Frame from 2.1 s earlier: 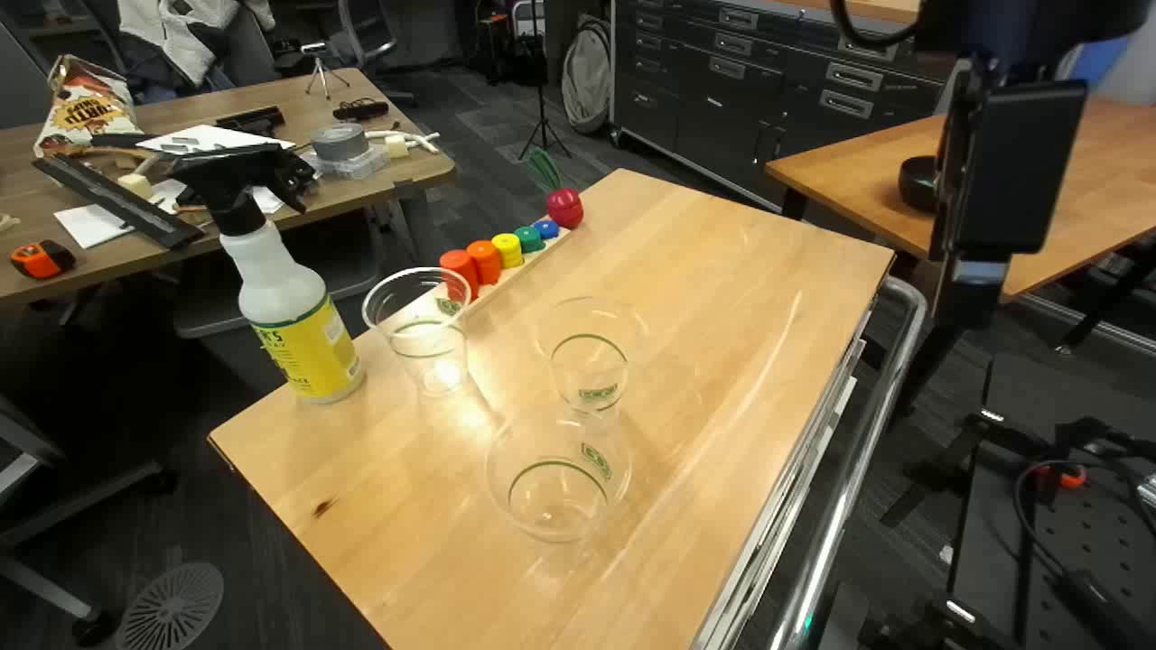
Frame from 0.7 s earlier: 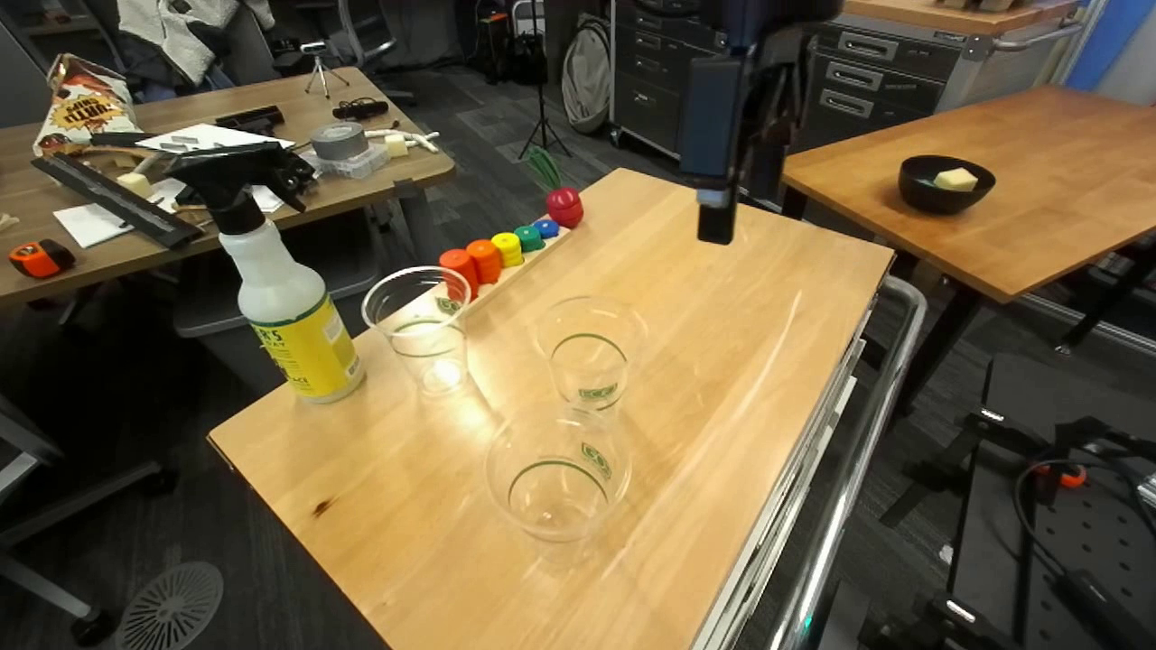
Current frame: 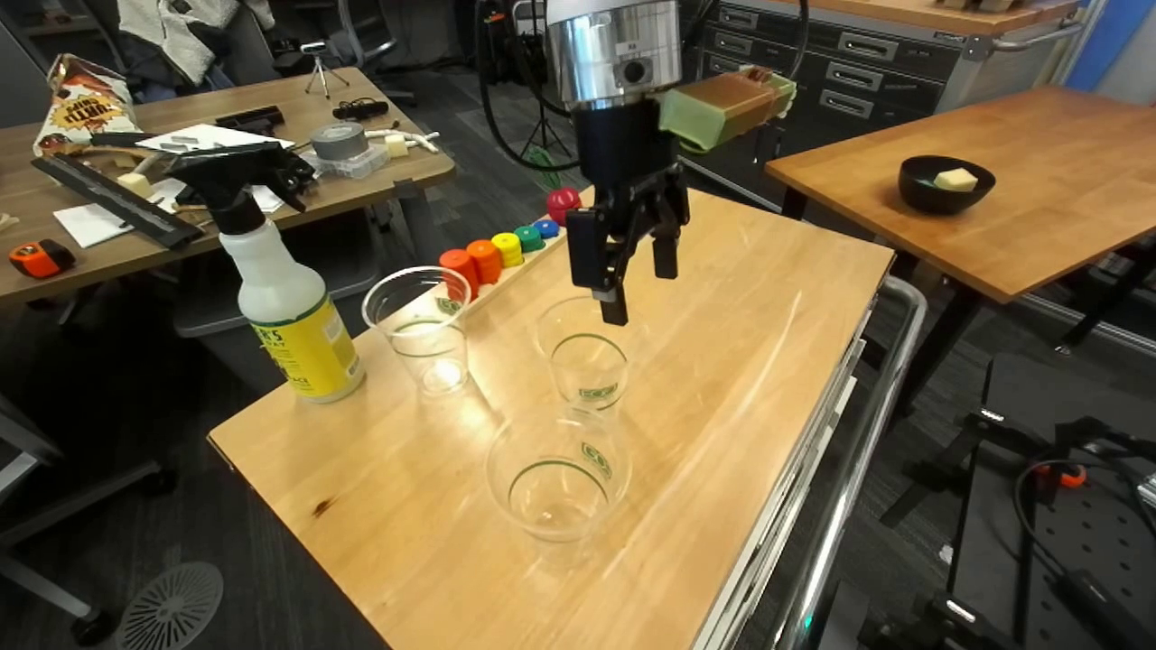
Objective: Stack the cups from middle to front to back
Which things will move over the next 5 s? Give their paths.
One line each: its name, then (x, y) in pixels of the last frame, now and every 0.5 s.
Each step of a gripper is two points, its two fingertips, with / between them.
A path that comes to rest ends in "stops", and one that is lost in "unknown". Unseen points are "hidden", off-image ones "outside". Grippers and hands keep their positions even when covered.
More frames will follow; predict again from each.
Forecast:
clear plastic cup: (589, 358) (589, 356) (580, 330) (559, 270) (511, 187) (450, 195) (406, 218) (397, 229) (412, 272) (416, 307) (426, 323)
gripper: (666, 282)/(620, 326) (628, 302)/(600, 326) (612, 339)/(610, 341) (622, 292)/(620, 293) (555, 157)/(551, 157) (493, 163)/(489, 163) (450, 190)/(446, 190) (440, 204)/(436, 204) (454, 245)/(450, 246) (455, 260)/(433, 266) (460, 243)/(404, 265)

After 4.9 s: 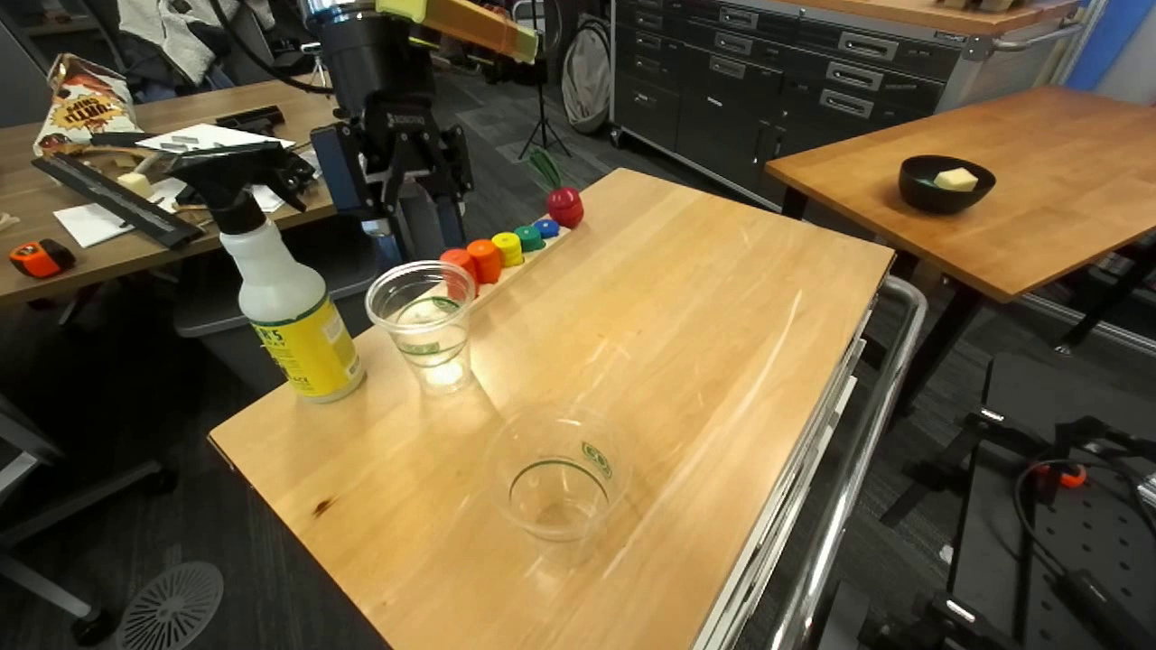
clear plastic cup: (426, 323) (426, 323) (426, 323) (422, 321) (425, 313) (432, 303) (460, 266) (486, 223) (435, 243) (455, 317) (513, 357)
clear plastic cup: (428, 329) (428, 329) (428, 329) (424, 326) (428, 319) (435, 309) (464, 274) (490, 232) (439, 253) (459, 328) (515, 368)
gripper: (456, 251)/(403, 269) (474, 209)/(422, 241) (484, 237)/(435, 273) (465, 261)/(412, 298) (466, 303)/(439, 323) (450, 288)/(447, 291) (511, 249)/(507, 251) (547, 202)/(543, 204) (503, 219)/(498, 222) (516, 299)/(512, 302) (573, 332)/(568, 335)

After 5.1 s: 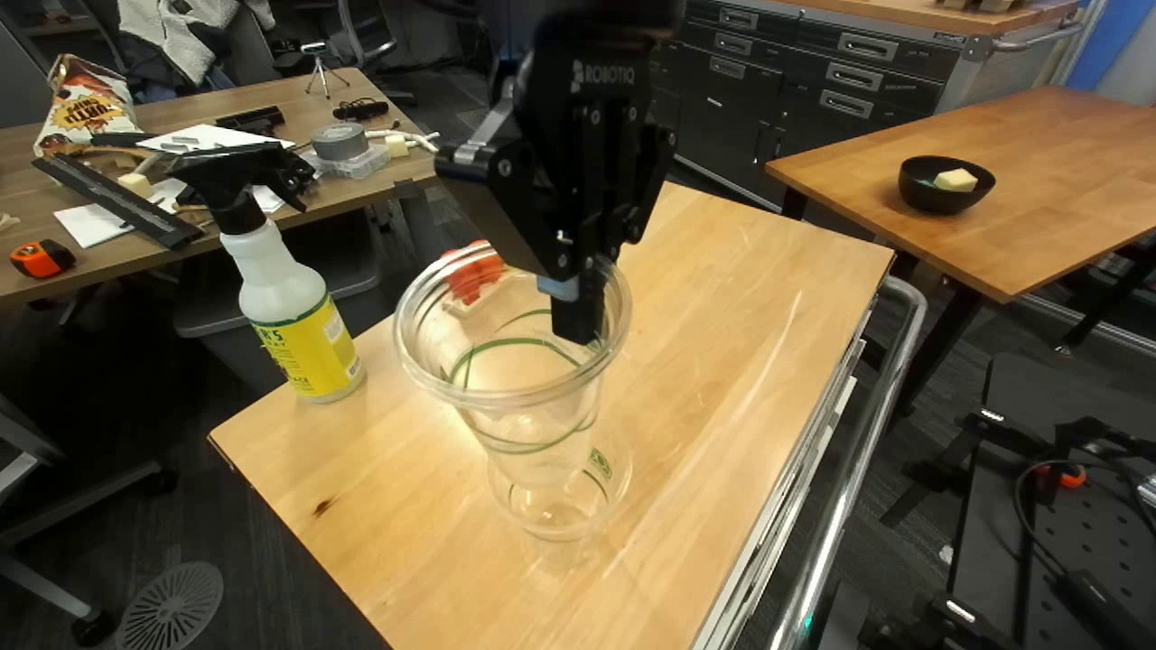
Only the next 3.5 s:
clear plastic cup: (520, 363) (530, 376) (539, 390) (549, 419) (563, 449) (567, 473) stops
clear plastic cup: (522, 374) (531, 387) (541, 401) (550, 428) (563, 456) (567, 477) stops
gripper: (580, 337)/(575, 340) (584, 349)/(580, 352) (587, 357)/(583, 359) (592, 394)/(588, 397) (607, 415)/(594, 427) (620, 382)/(572, 431) (721, 241)/(669, 309) (835, 17)/(767, 53)

